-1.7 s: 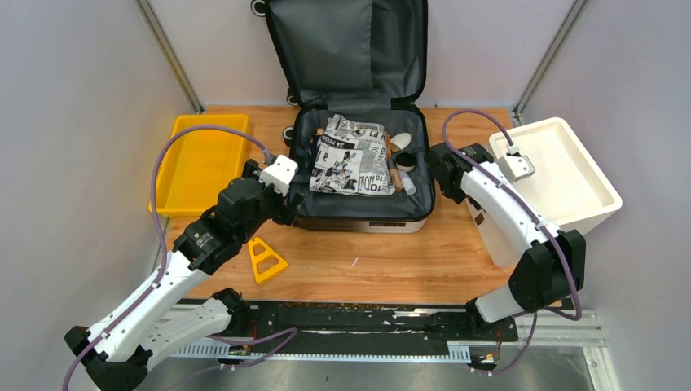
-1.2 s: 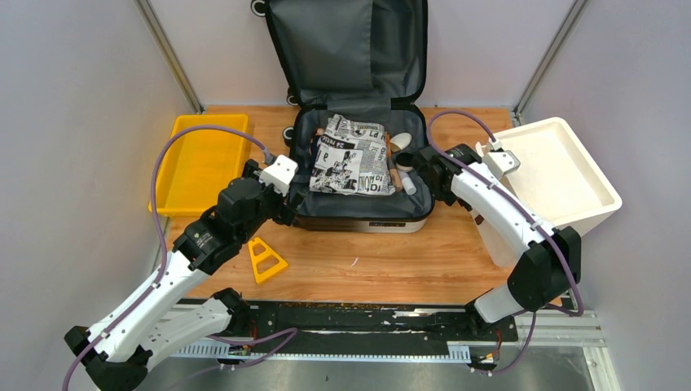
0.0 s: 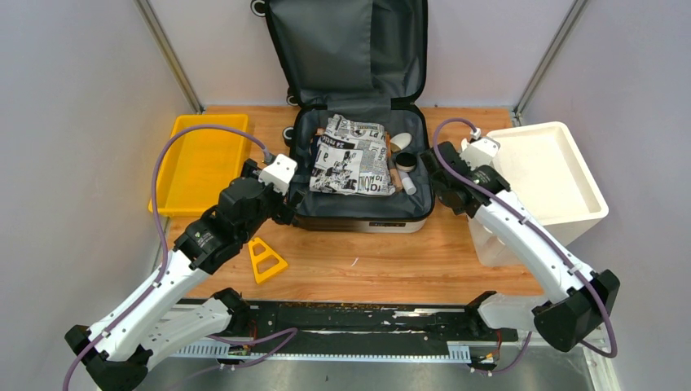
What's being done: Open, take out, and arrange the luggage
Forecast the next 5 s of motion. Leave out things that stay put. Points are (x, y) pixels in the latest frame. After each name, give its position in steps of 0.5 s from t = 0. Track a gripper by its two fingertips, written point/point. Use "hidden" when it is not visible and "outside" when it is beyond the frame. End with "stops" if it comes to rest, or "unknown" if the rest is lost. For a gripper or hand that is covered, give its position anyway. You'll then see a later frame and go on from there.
robot's right gripper: (447, 185)/(453, 189) (468, 160)/(471, 160) (472, 158)/(474, 158) (472, 176)/(474, 176) (471, 185)/(478, 182) (470, 181)/(479, 179) (445, 148)/(456, 144) (402, 166)/(411, 165) (400, 178)/(410, 177) stops

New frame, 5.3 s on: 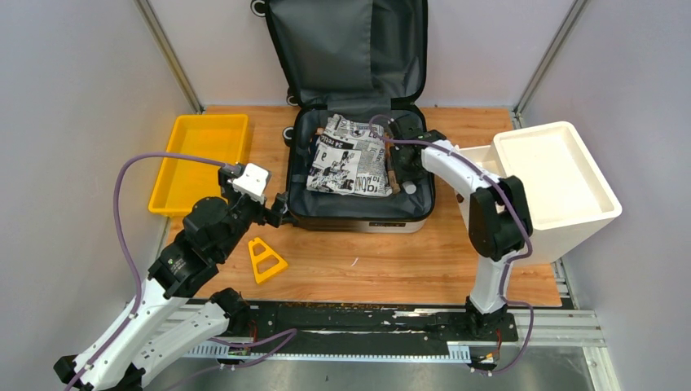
white cosmetic tube: (407, 180) (406, 177) (416, 165) (452, 136) hidden (475, 189) hidden hidden hidden hidden hidden
tan cosmetic tube: (393, 178) (393, 178) (393, 178) (393, 178) (393, 178) (393, 178) (393, 178) (393, 178) (394, 178) (396, 178) (406, 167)
robot's right gripper: (402, 182)/(411, 180) (403, 174)/(412, 173) (406, 165)/(416, 164) (458, 134)/(469, 133) (473, 167)/(484, 166) (469, 175)/(487, 174) (406, 154)/(416, 154) (391, 170)/(401, 169) (388, 177)/(399, 176) (388, 179)/(398, 179) (398, 164)/(408, 163)

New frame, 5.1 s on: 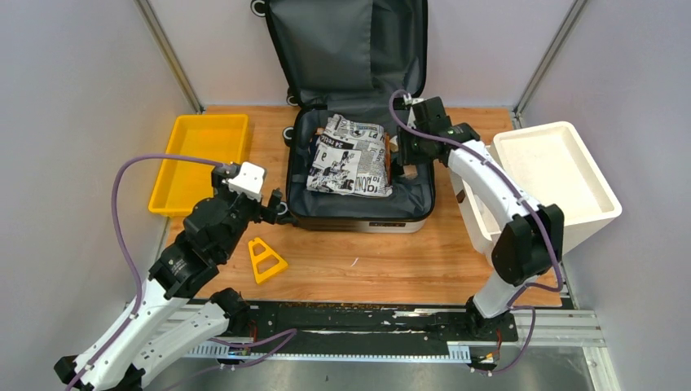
white cosmetic tube: hidden (475, 189) (475, 189) (475, 189) (475, 189) hidden hidden hidden (489, 190) stops
tan cosmetic tube: (408, 165) hidden (488, 183) (489, 188) (489, 188) hidden hidden hidden (500, 194) stops
robot's right gripper: (400, 161)/(410, 160) (454, 149)/(467, 147) (481, 178)/(494, 175) (480, 183)/(493, 179) (474, 172)/(487, 169) (430, 187)/(437, 187) (444, 184)/(452, 183) (455, 183)/(465, 181) (459, 162)/(499, 155) (477, 175)/(516, 166) (479, 177)/(518, 168)

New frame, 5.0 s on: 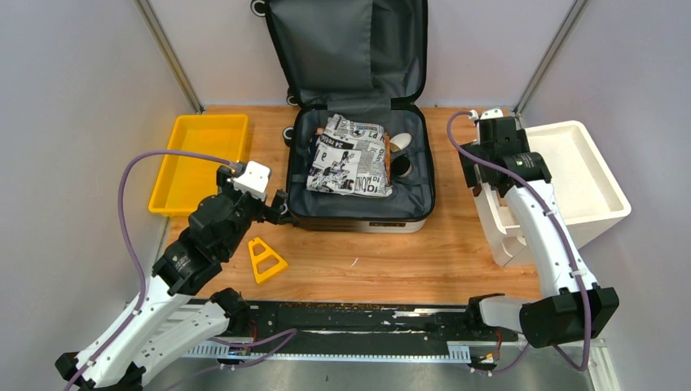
robot's right gripper: (480, 177)/(519, 168) (487, 173)/(527, 166) (497, 177)/(535, 170) (511, 170)/(520, 168) (507, 170)/(514, 168) (492, 170)/(513, 164) (465, 158)/(474, 156) (476, 175)/(486, 173) (477, 175)/(487, 171) (474, 176)/(485, 171) (463, 208)/(472, 196)

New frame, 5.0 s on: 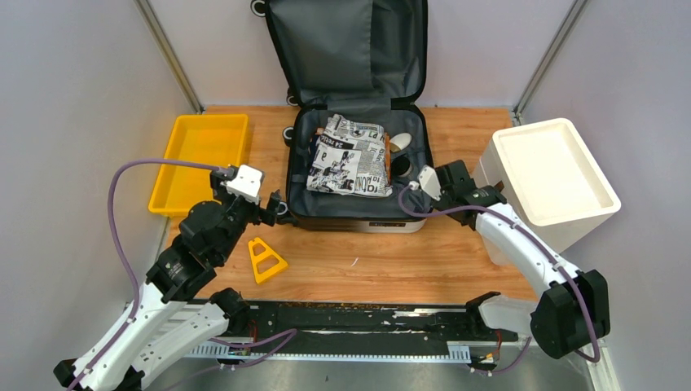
robot's right gripper: (464, 210)/(472, 197) (474, 214)/(480, 200) (477, 211)/(482, 195) (480, 210)/(484, 195) (484, 205)/(486, 198) (478, 202)/(478, 201) (476, 217)/(476, 202) (485, 217)/(484, 202) (486, 213)/(485, 198) (487, 209)/(486, 202) (484, 203)/(484, 202)

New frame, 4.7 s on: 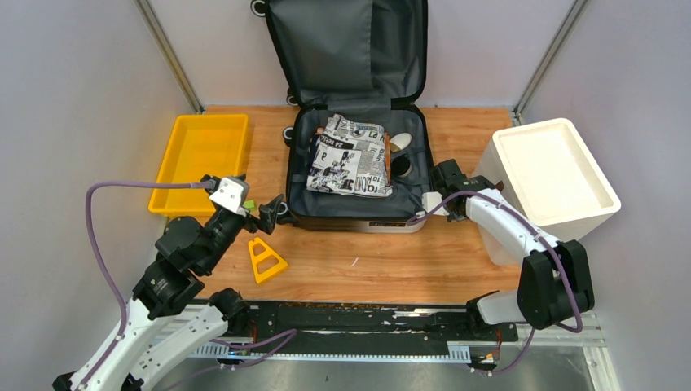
robot's right gripper: (486, 206)/(486, 205) (474, 198)/(474, 198) (461, 186)/(467, 181) (466, 208)/(473, 197) (473, 203)/(479, 187) (480, 221)/(484, 204) (484, 219)/(487, 203) (487, 207)/(488, 205) (475, 204)/(475, 203) (464, 206)/(464, 205) (451, 209)/(452, 208)

